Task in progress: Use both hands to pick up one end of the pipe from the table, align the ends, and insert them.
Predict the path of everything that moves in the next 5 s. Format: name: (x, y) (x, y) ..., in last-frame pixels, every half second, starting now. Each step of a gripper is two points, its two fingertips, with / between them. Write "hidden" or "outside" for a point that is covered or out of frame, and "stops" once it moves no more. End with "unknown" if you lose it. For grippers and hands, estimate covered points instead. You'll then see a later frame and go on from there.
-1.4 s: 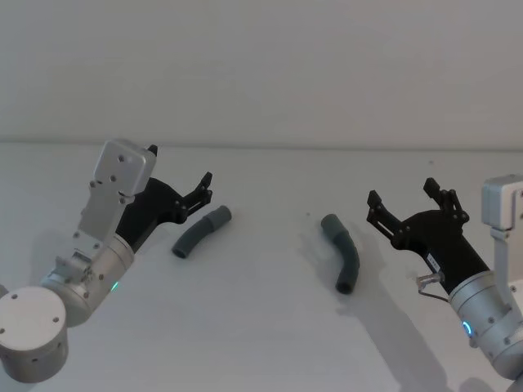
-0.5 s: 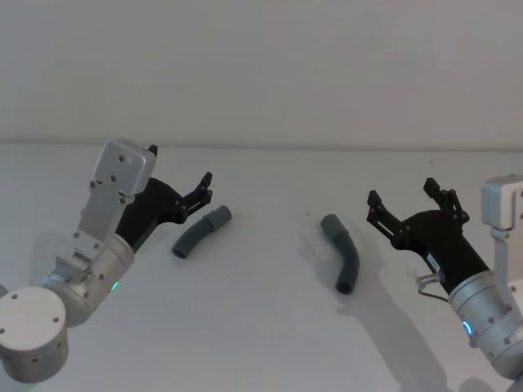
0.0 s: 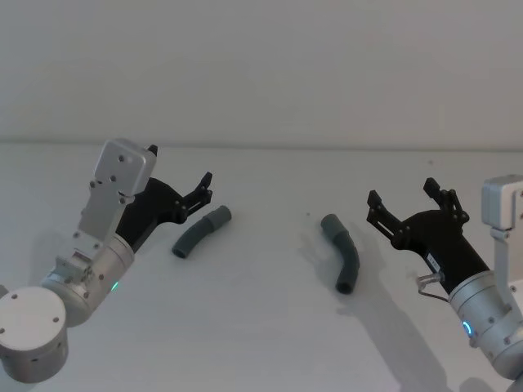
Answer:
robot's left gripper: (157, 149)/(208, 177) (157, 149)/(208, 177) (159, 150)/(209, 178) (166, 160)/(213, 191) (170, 181)/(212, 212) (175, 191)/(214, 221) (176, 196)/(215, 224) (181, 201)/(218, 227) (183, 203)/(220, 229) (181, 208)/(219, 234) (181, 214)/(219, 239)

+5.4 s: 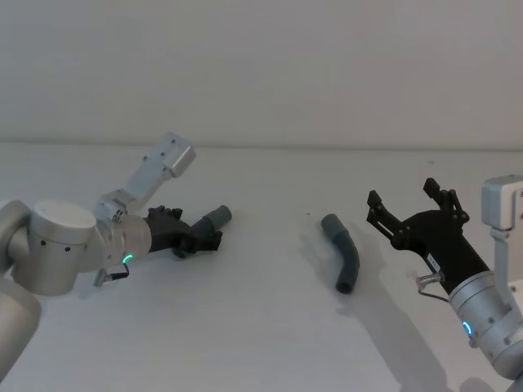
robot's left gripper: (181, 214)/(218, 237) (184, 214)/(215, 234) (185, 215)/(213, 233) (187, 216)/(211, 232) (189, 218)/(209, 230) (190, 219)/(207, 229) stops
robot's right gripper: (373, 192)/(428, 179) (373, 192)/(428, 179) (373, 192)/(428, 179) (373, 192)/(428, 179) (373, 192)/(428, 179) (373, 192)/(428, 179) (373, 192)/(428, 179) (373, 192)/(428, 179) (369, 196)/(423, 182) (346, 224)/(396, 206) (325, 253)/(372, 231)

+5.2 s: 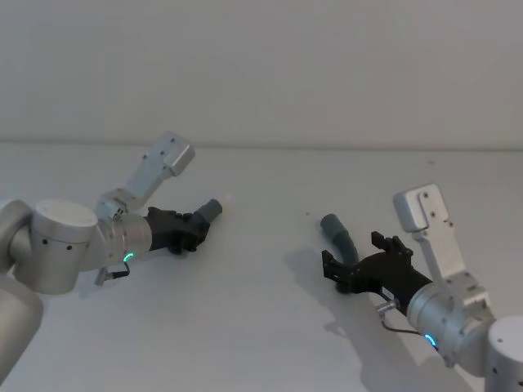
gray hose with white connector: (198, 223) (198, 223) (198, 223) (198, 223) (198, 223) (198, 223) (198, 223) (198, 215) (199, 198) (203, 183) (207, 191)
gray hose with wide socket: (344, 251) (344, 251) (344, 251) (344, 251) (344, 251) (345, 251) (347, 252) (343, 243) (329, 225) (313, 211) (302, 224)
robot's left gripper: (192, 220)/(205, 228) (192, 220)/(205, 228) (192, 220)/(205, 228) (192, 220)/(205, 228) (192, 220)/(205, 228) (192, 220)/(205, 228) (192, 220)/(205, 228) (192, 216)/(204, 224) (193, 189)/(204, 199) (200, 179)/(209, 191) (203, 187)/(209, 202)
robot's right gripper: (325, 253)/(373, 233) (326, 244)/(375, 230) (327, 243)/(376, 233) (328, 244)/(377, 235) (328, 250)/(374, 240) (338, 250)/(362, 245) (347, 249)/(355, 247) (344, 242)/(351, 240) (328, 219)/(335, 216) (313, 215)/(319, 212) (305, 227)/(310, 223)

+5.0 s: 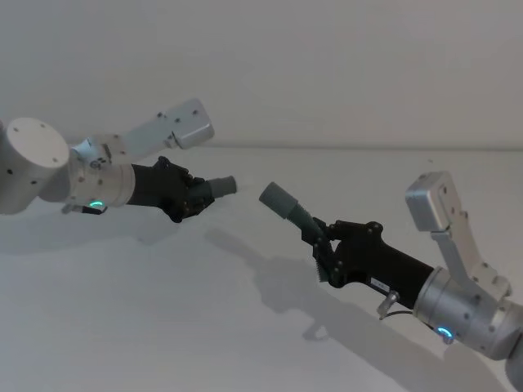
gray hose with white connector: (207, 191) (204, 203) (203, 212) (208, 217) (212, 221) (211, 228) stops
gray hose with wide socket: (302, 224) (304, 241) (311, 268) (314, 265) (312, 262) (311, 264) (310, 265) (308, 264) (307, 262) stops
robot's left gripper: (203, 187)/(209, 202) (201, 198)/(204, 214) (200, 207)/(201, 223) (206, 210)/(206, 227) (209, 215)/(208, 232) (209, 221)/(207, 238) (206, 226)/(205, 243) stops
robot's right gripper: (305, 227)/(310, 223) (309, 246)/(313, 240) (320, 273)/(322, 265) (321, 268)/(323, 261) (318, 267)/(321, 259) (317, 269)/(320, 261) (316, 270)/(319, 263) (313, 272)/(316, 265) (312, 268)/(315, 261) stops

